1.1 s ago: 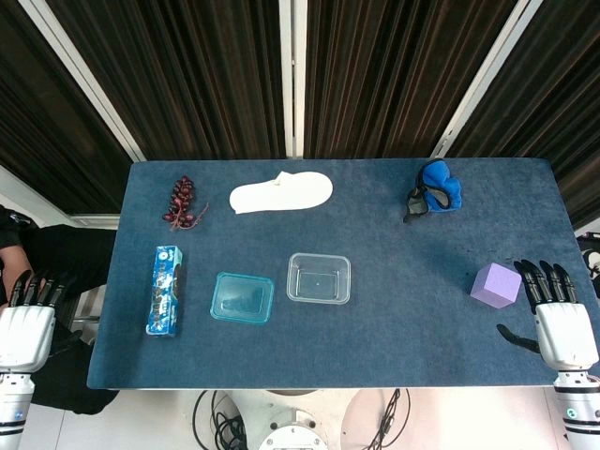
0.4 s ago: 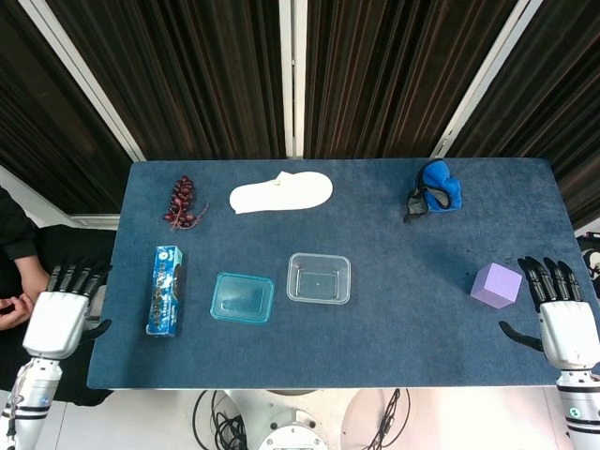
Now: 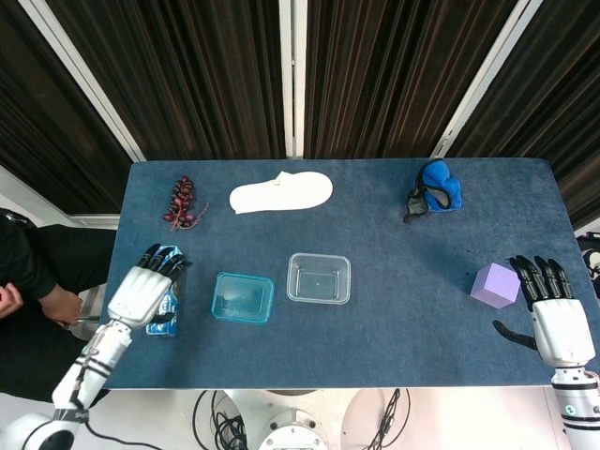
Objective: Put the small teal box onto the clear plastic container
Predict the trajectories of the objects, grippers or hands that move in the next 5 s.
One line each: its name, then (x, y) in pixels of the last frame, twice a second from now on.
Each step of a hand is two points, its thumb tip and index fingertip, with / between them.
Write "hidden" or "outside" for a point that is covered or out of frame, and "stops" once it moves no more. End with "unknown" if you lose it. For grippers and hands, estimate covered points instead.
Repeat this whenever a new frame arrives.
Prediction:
small teal box: (242, 297) (242, 297) (242, 297) (243, 296) (252, 287) (275, 279) (323, 287) (329, 281) (322, 278) stops
left robot hand: (172, 316)/(190, 262) (210, 322)/(235, 267) (231, 321)/(252, 273) (234, 318)/(253, 271) (241, 311)/(262, 260) (259, 305)/(284, 250) (310, 308)/(333, 257) (328, 299)/(337, 252) (325, 297)/(330, 250) stops
right robot hand: (493, 322)/(510, 259) (495, 321)/(512, 258) (498, 322)/(516, 259) (500, 323)/(519, 259) (501, 323)/(521, 260) (503, 323)/(522, 260) (504, 325)/(524, 262) (507, 326)/(528, 264) (509, 327)/(531, 265) stops

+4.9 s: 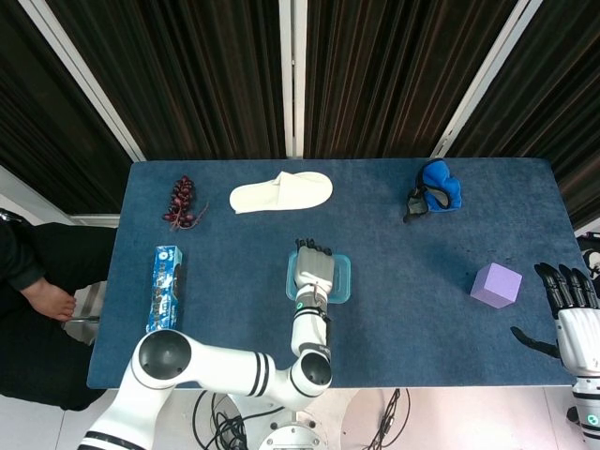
left robot hand: (323, 296)/(330, 250) (322, 294)/(327, 247) (324, 295)/(330, 247) (328, 298)/(345, 249) (299, 301)/(325, 255) (290, 299)/(313, 255) (291, 304)/(317, 261) (290, 308)/(313, 278) (289, 310)/(310, 286) (280, 298)/(301, 255) (157, 274)/(159, 215)
right robot hand: (512, 328)/(535, 265) (513, 328)/(537, 266) (514, 328)/(539, 266) (515, 328)/(541, 266) (511, 328)/(536, 266) (509, 327)/(533, 265) (508, 326)/(532, 264) (507, 326)/(530, 264) (505, 326)/(528, 264) (507, 325)/(529, 262) (502, 321)/(520, 255)
person's left hand: (75, 299)/(71, 318) (78, 300)/(73, 319) (82, 300)/(76, 318) (85, 299)/(80, 317) (86, 299)/(81, 317) (86, 300)/(81, 317) (86, 299)/(81, 316) (87, 298)/(81, 316) (88, 296)/(81, 316) (87, 297)/(81, 316) (78, 300)/(72, 317)

